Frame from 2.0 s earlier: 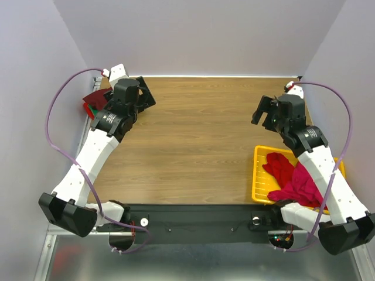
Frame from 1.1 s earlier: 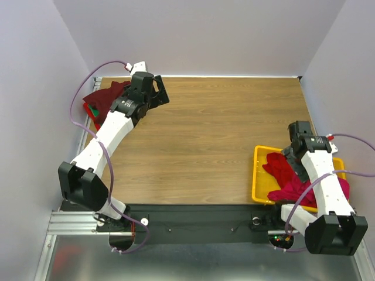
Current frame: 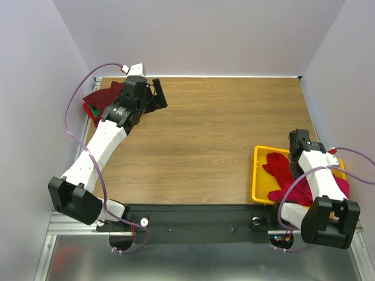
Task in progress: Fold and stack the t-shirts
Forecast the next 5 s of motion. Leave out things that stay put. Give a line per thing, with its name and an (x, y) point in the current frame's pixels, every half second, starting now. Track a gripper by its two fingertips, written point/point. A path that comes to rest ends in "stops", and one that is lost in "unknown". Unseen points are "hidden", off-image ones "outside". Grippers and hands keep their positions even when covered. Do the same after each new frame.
pink t-shirt: (309, 185) (309, 185) (309, 185) (309, 185) (310, 182) (309, 141) (288, 115) (214, 121) (210, 135) stops
robot's left gripper: (144, 104)/(165, 99) (144, 104)/(165, 99) (145, 105)/(165, 100) (147, 108)/(167, 103) (147, 108)/(167, 103) (150, 109)/(169, 104) (150, 108)/(169, 103) (145, 105)/(165, 99) (151, 109)/(170, 106) (177, 129)/(192, 131) (189, 126)/(202, 127)
robot's right gripper: (299, 178)/(299, 179) (319, 132)/(319, 132) (296, 163)/(302, 182) (300, 173)/(303, 193) (308, 179)/(308, 179) (334, 132)/(334, 133) (306, 99)/(306, 100) (215, 110)/(216, 110) (215, 127)/(233, 131) (215, 137)/(230, 142) (216, 139)/(231, 144)

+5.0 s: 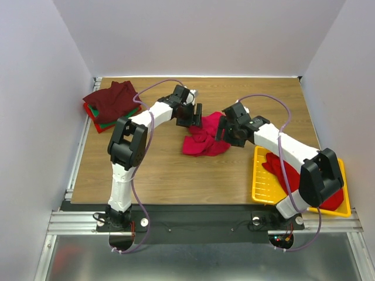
pink t-shirt: (210, 135) (209, 136) (206, 137) (208, 133) (214, 127) (211, 127) (211, 127) (210, 126) (208, 122) (169, 95) (182, 105)
robot's left gripper: (190, 126)/(203, 127) (190, 132)/(201, 132) (192, 134)/(195, 134) (166, 101)/(166, 101) (145, 100)/(162, 93) (174, 121)/(191, 121) (169, 123)/(186, 124) (176, 126)/(184, 126) (173, 107)/(173, 107) (120, 56)/(120, 56) (120, 67)/(120, 67)
robot's right gripper: (216, 140)/(231, 144) (203, 140)/(218, 144) (207, 144)/(210, 145) (225, 125)/(226, 125) (242, 121)/(257, 126) (228, 137)/(242, 141) (223, 145)/(236, 148) (224, 146)/(233, 147) (232, 136)/(232, 136) (260, 86)/(260, 86) (279, 84)/(279, 84)

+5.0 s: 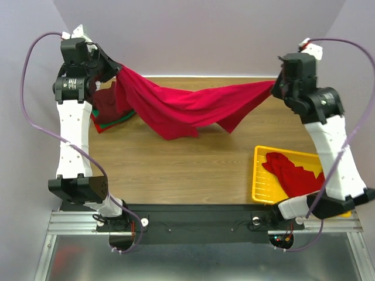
pink t-shirt: (182, 105) (200, 123) (200, 133) (200, 133) (200, 133) (200, 133) (200, 133) (201, 129) (206, 119) (195, 104) (186, 89)
robot's left gripper: (120, 67)/(120, 67) (158, 75)/(172, 67) (150, 125)/(167, 122) (156, 164)/(171, 161) (167, 167)/(179, 164) (168, 167)/(172, 166) (171, 162)/(174, 162) (170, 152)/(170, 152) (133, 76)/(133, 76) (114, 40)/(114, 40) (118, 20)/(118, 20)
robot's right gripper: (279, 84)/(279, 84) (268, 93)/(268, 93) (255, 110)/(255, 110) (250, 113)/(250, 113) (246, 114)/(246, 114) (245, 113)/(245, 113) (246, 117)/(246, 117) (247, 118)/(247, 118) (261, 97)/(261, 97) (277, 66)/(277, 66) (271, 57)/(271, 57)

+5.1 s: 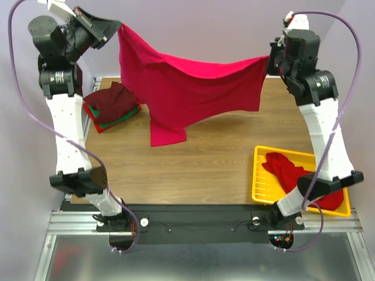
pink t-shirt: (185, 87) (198, 108) (188, 133) (191, 123) (207, 82) (201, 111) (190, 145) (186, 160) (187, 151) stops
robot's left gripper: (119, 23)/(119, 23) (99, 50)/(99, 50) (98, 36)/(98, 36) (149, 39)/(149, 39) (137, 18)/(137, 18) (109, 41)/(109, 41) (115, 43)/(115, 43) (155, 84)/(155, 84) (158, 88)/(158, 88) (152, 101)/(152, 101) (145, 112)/(145, 112)
robot's right gripper: (270, 58)/(270, 58) (303, 56)/(303, 56) (296, 49)/(296, 49) (258, 71)/(258, 71) (271, 47)/(271, 47) (309, 55)/(309, 55) (307, 67)/(307, 67) (244, 110)/(244, 110) (246, 109)/(246, 109) (250, 112)/(250, 112) (258, 116)/(258, 116)

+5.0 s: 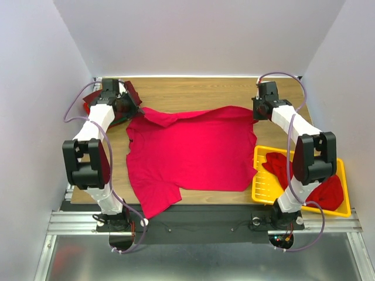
robot's left gripper: (144, 113)/(144, 113) (142, 121)/(142, 121) (134, 133)/(146, 122) (142, 115)/(156, 105) (154, 128)/(165, 117) (152, 138)/(163, 127) (141, 132)/(154, 121) (152, 121)/(166, 116) (157, 134)/(168, 134) (159, 139)/(170, 139) (165, 141)/(166, 141)
robot's right gripper: (258, 116)/(258, 116) (262, 121)/(262, 121) (260, 127)/(269, 126) (251, 111)/(260, 111) (240, 129)/(247, 130) (235, 122)/(241, 123) (236, 111)/(244, 113) (247, 104)/(256, 106) (246, 117)/(255, 119) (247, 122)/(256, 123) (248, 121)/(257, 123)

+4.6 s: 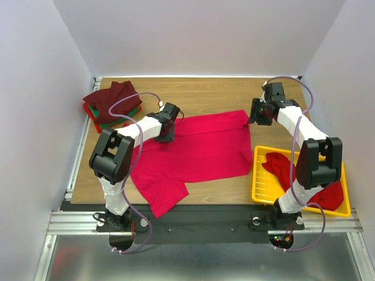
pink t-shirt: (184, 154) (185, 153) (184, 150) (182, 146) stops
robot's left gripper: (161, 140)/(169, 141) (167, 138)/(168, 138) (159, 125)/(160, 125) (163, 128)/(163, 128) (161, 127)/(163, 127) (160, 124)/(163, 123) (160, 125)/(162, 124) (158, 126)/(161, 126) (156, 127)/(159, 126) (155, 126)/(158, 126) (154, 123)/(165, 119)
robot's right gripper: (247, 121)/(256, 123) (248, 121)/(257, 123) (247, 121)/(256, 123) (245, 124)/(254, 126) (233, 132)/(243, 132) (230, 150)/(241, 148) (234, 153)/(236, 153) (243, 154)/(243, 154) (254, 151)/(254, 151) (243, 138)/(255, 138) (237, 132)/(250, 131)

